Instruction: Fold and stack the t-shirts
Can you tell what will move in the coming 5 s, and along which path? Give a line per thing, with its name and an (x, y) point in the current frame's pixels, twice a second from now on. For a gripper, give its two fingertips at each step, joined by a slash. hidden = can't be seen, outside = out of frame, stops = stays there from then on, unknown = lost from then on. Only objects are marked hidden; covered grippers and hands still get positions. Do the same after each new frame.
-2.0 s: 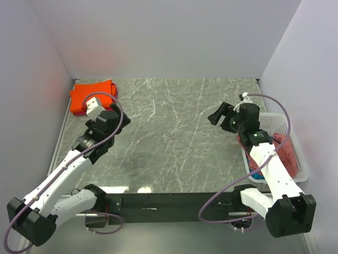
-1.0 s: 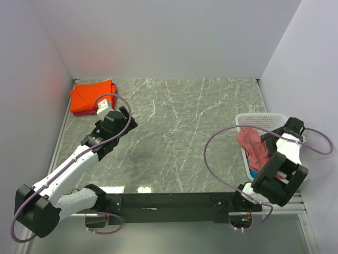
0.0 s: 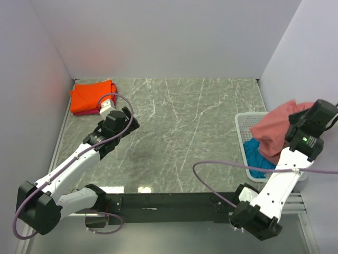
salmon pink t-shirt: (281, 131) (236, 73) (161, 82) (160, 107) (169, 125) (169, 125) (170, 125) (159, 113) (159, 125) (167, 128) (168, 133)
robot's left gripper: (120, 129)/(136, 121) (120, 129)/(136, 119) (115, 132)/(129, 120) (112, 137)/(126, 125) (112, 143)/(125, 131) (121, 133)/(124, 131) (121, 130)/(121, 130) (103, 105)/(103, 105) (47, 97)/(47, 97) (88, 91)/(89, 88) (97, 109)/(110, 96)
robot's right gripper: (297, 114)/(298, 115) (238, 40)/(240, 40) (157, 55)/(158, 55) (196, 102)/(206, 105) (176, 115)/(187, 114) (172, 118)/(177, 116) (178, 120)/(178, 120) (206, 92)/(206, 92) (255, 92)/(255, 92) (231, 84)/(231, 84) (200, 105)/(212, 106)

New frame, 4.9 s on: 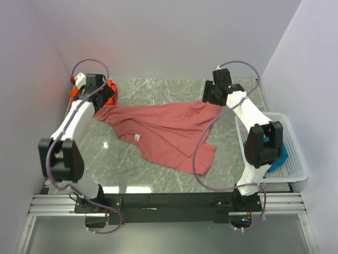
salmon pink t-shirt: (168, 133) (168, 132) (168, 132) (168, 132) (171, 129) (173, 126) (173, 126) (173, 126) (174, 135) (174, 148) (175, 154)
robot's left gripper: (97, 108)/(109, 94) (111, 139)/(124, 127) (111, 142)/(124, 129) (111, 142)/(124, 129) (117, 141)/(131, 130) (130, 136)/(146, 129) (145, 134)/(160, 128) (143, 138)/(158, 132) (141, 160)/(157, 156) (122, 152)/(137, 142) (106, 145)/(114, 136)
robot's right gripper: (203, 101)/(214, 103) (182, 152)/(192, 150) (185, 154)/(189, 153) (188, 149)/(188, 149) (192, 87)/(192, 87) (201, 69)/(214, 71) (196, 92)/(209, 95) (180, 119)/(193, 121) (183, 146)/(196, 149) (189, 141)/(203, 144) (193, 126)/(207, 130)

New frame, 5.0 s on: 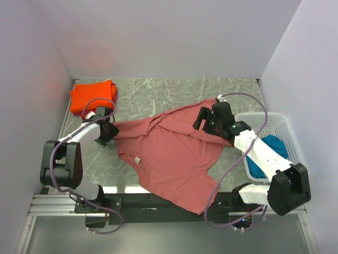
salmon pink t-shirt: (175, 154) (175, 154) (175, 154) (175, 154) (174, 154) (174, 153) (174, 153) (174, 153) (172, 149) (161, 121) (156, 110)
robot's left gripper: (107, 144)/(115, 135) (110, 140)/(115, 135) (111, 137)/(113, 135) (110, 132)/(110, 132) (102, 122)/(102, 122) (104, 125)/(104, 125) (105, 125)/(105, 125) (105, 126)/(105, 126) (99, 106)/(99, 106) (71, 72)/(71, 72) outside
robot's right gripper: (194, 126)/(208, 130) (195, 126)/(209, 130) (195, 127)/(209, 131) (198, 126)/(212, 131) (204, 93)/(218, 99) (200, 94)/(211, 98) (201, 98)/(210, 101) (206, 101)/(206, 101) (215, 87)/(215, 87) (248, 61)/(248, 61) (295, 80)/(295, 80)

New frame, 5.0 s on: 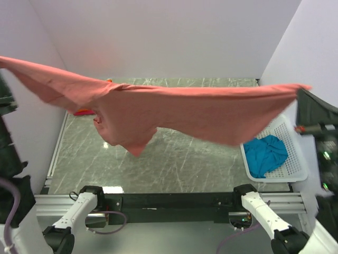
salmon pink t-shirt: (156, 109) (146, 130) (158, 148) (162, 145) (162, 145) (163, 148) (164, 150) (165, 151) (165, 154) stops
robot's left gripper: outside (16, 2)/(16, 2) (115, 76)/(115, 76) (118, 79)/(118, 79) (116, 91)/(116, 91) (115, 113)/(115, 113) (110, 119)/(110, 119) (115, 135)/(115, 135) (119, 154)/(119, 154) (110, 164)/(125, 150) (114, 139)/(127, 127)
robot's right gripper: (299, 83)/(299, 83) (266, 70)/(266, 70) (215, 88)/(215, 88) (210, 93)/(210, 93) (213, 93)/(213, 93) (215, 98)/(215, 98) (218, 98)/(218, 98) (219, 100)/(219, 100) (221, 111)/(221, 111) (218, 121)/(228, 124) (202, 109)/(213, 112)

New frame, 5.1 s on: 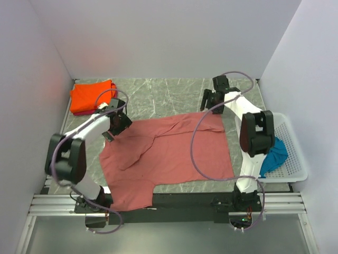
salmon pink t-shirt: (165, 155) (162, 153) (165, 145) (171, 134) (168, 128) stops
robot's left gripper: (114, 138)/(127, 127) (113, 134)/(126, 124) (118, 124)/(132, 116) (130, 105)/(144, 99) (130, 97)/(144, 92) (113, 104)/(128, 94) (102, 168)/(113, 153) (106, 166)/(111, 160) (109, 162)/(109, 162) (109, 160)/(109, 160) (110, 163)/(110, 163)
robot's right gripper: (201, 110)/(212, 113) (204, 113)/(214, 117) (208, 111)/(219, 115) (222, 101)/(232, 105) (223, 91)/(234, 95) (212, 98)/(225, 101) (210, 121)/(222, 126) (211, 126)/(223, 130) (209, 141)/(221, 145) (211, 160)/(222, 165) (215, 159)/(222, 163)

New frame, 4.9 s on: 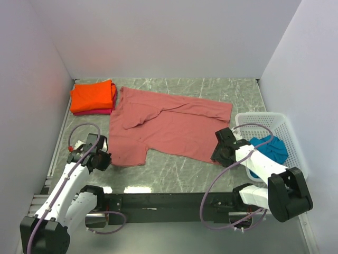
salmon pink t-shirt: (167, 127) (167, 129) (167, 126) (168, 122) (168, 118) (168, 115) (168, 114) (169, 115) (170, 116) (179, 123) (172, 134)
robot's left gripper: (110, 162)/(110, 162) (110, 165)/(110, 165) (116, 150)/(116, 150) (123, 124)/(123, 124) (122, 101)/(122, 101) (125, 86)/(125, 86) (130, 85)/(131, 84) (123, 93)/(134, 82) (135, 106)/(148, 97) (151, 94)/(162, 86) (173, 96)/(184, 90)
robot's right gripper: (214, 160)/(223, 165) (220, 162)/(220, 162) (220, 154)/(220, 154) (220, 139)/(220, 139) (221, 127)/(221, 127) (224, 126)/(224, 126) (223, 123)/(223, 123) (215, 111)/(224, 115) (202, 103)/(214, 108) (193, 134)/(206, 138) (163, 174)/(174, 171)

